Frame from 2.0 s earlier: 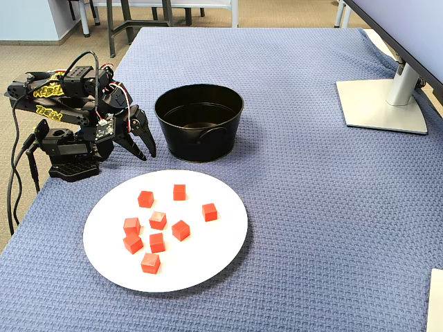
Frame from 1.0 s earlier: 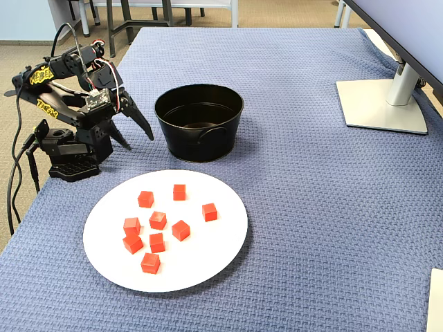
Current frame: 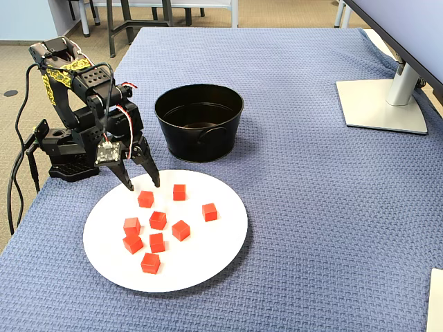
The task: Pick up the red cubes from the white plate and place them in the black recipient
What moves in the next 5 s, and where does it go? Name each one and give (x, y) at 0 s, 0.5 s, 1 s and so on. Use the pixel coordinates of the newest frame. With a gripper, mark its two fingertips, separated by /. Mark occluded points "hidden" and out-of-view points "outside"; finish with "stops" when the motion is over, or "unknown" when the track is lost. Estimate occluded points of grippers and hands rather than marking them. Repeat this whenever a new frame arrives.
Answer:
red cube: (145, 199) (145, 186) (145, 173) (164, 154) (188, 133) (203, 120) stops
gripper: (136, 193)/(151, 190) (141, 204)/(149, 203) (143, 197)/(145, 196) (175, 113)/(177, 111) (167, 137)/(183, 130) (154, 201)/(172, 199) (169, 196)/(188, 191) (170, 195)/(184, 192) (171, 179)/(173, 178) (183, 106)/(191, 101) (162, 153)/(188, 144)

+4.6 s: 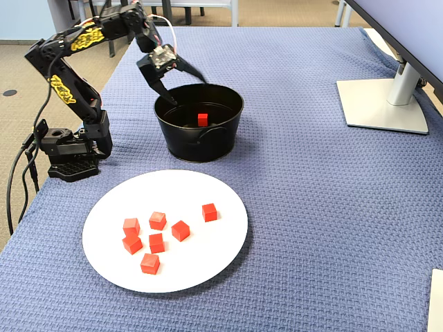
red cube: (158, 221) (158, 221) (158, 221) (157, 221) (155, 220) (153, 220) (158, 191) (171, 120) hidden hidden hidden
gripper: (182, 106)/(202, 94) (156, 168)/(182, 161) (149, 214)/(168, 213) (147, 226)/(164, 226) (148, 227)/(162, 228) (151, 225)/(158, 225) (153, 218)/(156, 218) (173, 123)/(175, 122) (169, 129)/(188, 120) (137, 209)/(168, 200) (134, 218)/(163, 211)

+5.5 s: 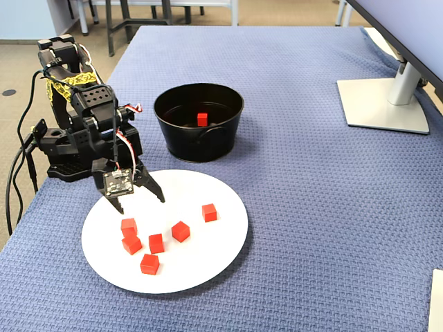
red cube: (129, 228) (129, 228) (127, 228) (134, 199) (159, 150) (186, 132) (192, 129) stops
gripper: (128, 215)/(157, 209) (120, 227)/(146, 219) (122, 237)/(140, 232) (125, 228)/(128, 227) (168, 125)/(171, 123) (169, 129)/(198, 111) (125, 205)/(158, 188) (118, 226)/(147, 207) (115, 244)/(145, 224) (117, 256)/(145, 238) (121, 264)/(128, 261)

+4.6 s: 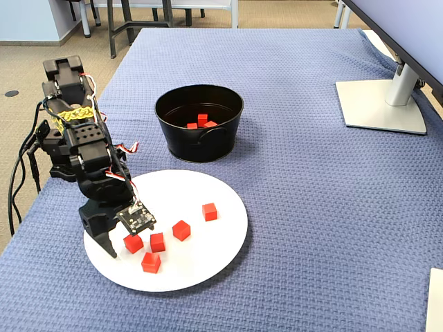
red cube: (192, 129) (192, 129) (192, 129) (192, 129) (192, 129) (192, 129) (192, 129) (192, 129) (192, 129) (196, 129) (202, 130)
red cube: (133, 243) (123, 244) (121, 242) (121, 241) (121, 241) (121, 241) (122, 239) (140, 201) (170, 139) (185, 119) (190, 127)
gripper: (118, 259)/(145, 241) (123, 264)/(125, 262) (126, 252)/(140, 244) (110, 262)/(139, 248) (102, 264)/(129, 256) (109, 253)/(131, 249) (115, 247)/(118, 247) (142, 205)/(145, 204) (174, 116)/(176, 115) (175, 124)/(201, 105) (152, 180)/(181, 167)

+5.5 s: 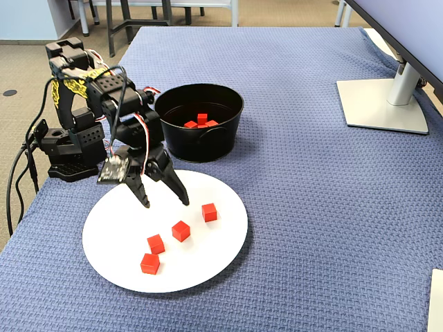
red cube: (156, 243) (156, 243) (156, 243) (156, 243) (154, 245) (154, 209) (154, 173) hidden hidden hidden hidden
gripper: (152, 209)/(179, 208) (147, 228)/(174, 218) (138, 240)/(162, 227) (142, 254)/(166, 243) (143, 256)/(160, 249) (146, 253)/(149, 252) (157, 160)/(159, 159) (191, 102)/(204, 92) (178, 161)/(202, 150) (174, 209)/(195, 210) (176, 225)/(198, 225)

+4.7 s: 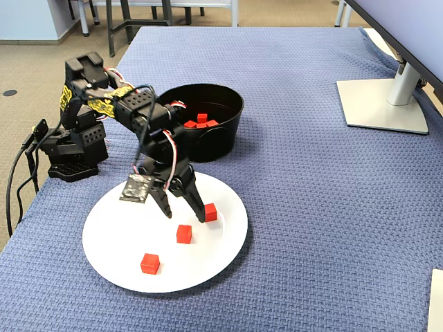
red cube: (184, 234) (184, 234) (184, 234) (182, 234) (177, 214) (172, 185) hidden hidden hidden hidden hidden
gripper: (174, 219)/(195, 222) (175, 230)/(197, 231) (176, 238)/(195, 239) (176, 239)/(184, 240) (176, 233)/(178, 234) (176, 141)/(178, 140) (186, 102)/(209, 89) (177, 176)/(200, 173) (192, 215)/(216, 214) (207, 215)/(228, 211) (209, 215)/(214, 213)

